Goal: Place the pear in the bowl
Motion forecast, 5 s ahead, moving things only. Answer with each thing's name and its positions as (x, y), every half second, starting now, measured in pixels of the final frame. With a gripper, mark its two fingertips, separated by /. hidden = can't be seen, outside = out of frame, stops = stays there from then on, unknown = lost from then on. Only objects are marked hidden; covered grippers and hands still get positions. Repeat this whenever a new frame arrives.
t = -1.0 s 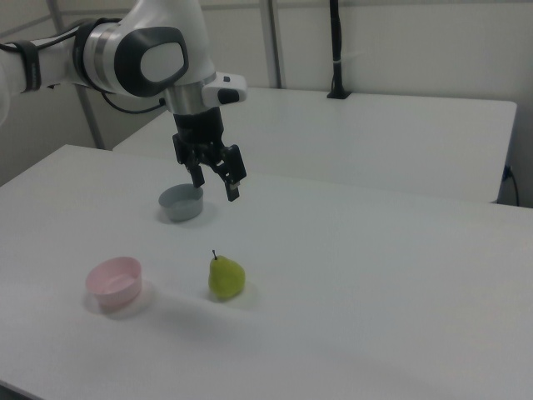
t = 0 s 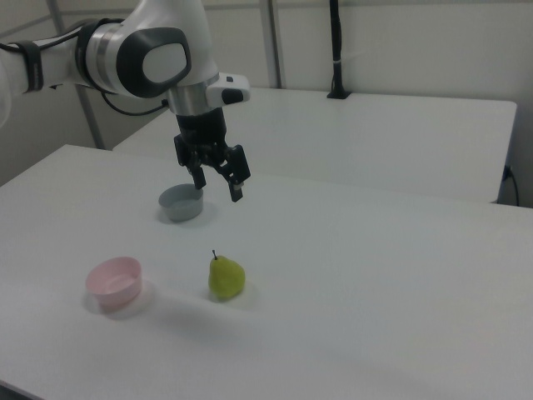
green pear: (226, 277) (226, 277) (226, 277) (226, 277) (226, 277) (226, 277) (228, 275) (229, 274) (227, 258) (224, 236) (194, 221)
gripper: (237, 199)/(204, 188) (236, 197)/(201, 187) (215, 211)/(178, 203) (221, 240)/(183, 234) (235, 261)/(197, 257) (241, 278)/(204, 275) (242, 284)/(207, 283) (240, 285)/(213, 283) (241, 282)/(213, 281) (238, 249)/(210, 248) (216, 235)/(187, 235)

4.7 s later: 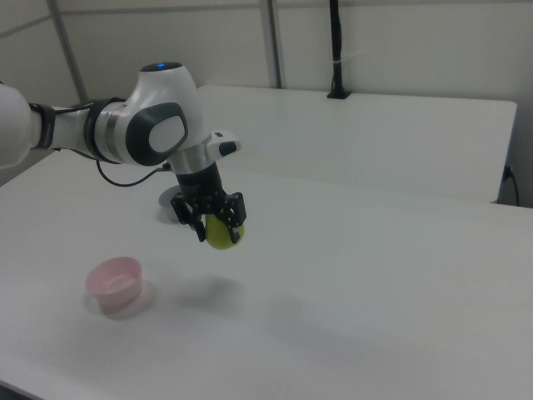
green pear: (223, 228) (180, 218) (142, 215) (114, 224) (105, 243) (109, 257) (113, 265) (116, 274) stops
gripper: (235, 241)/(206, 240) (200, 230)/(170, 231) (148, 221)/(117, 225) (119, 232)/(87, 237) (120, 252)/(88, 257) (125, 269)/(95, 274) (130, 273)/(95, 280) (132, 265)/(92, 272) (126, 221)/(86, 227) (157, 193)/(118, 192) (217, 202)/(180, 195)

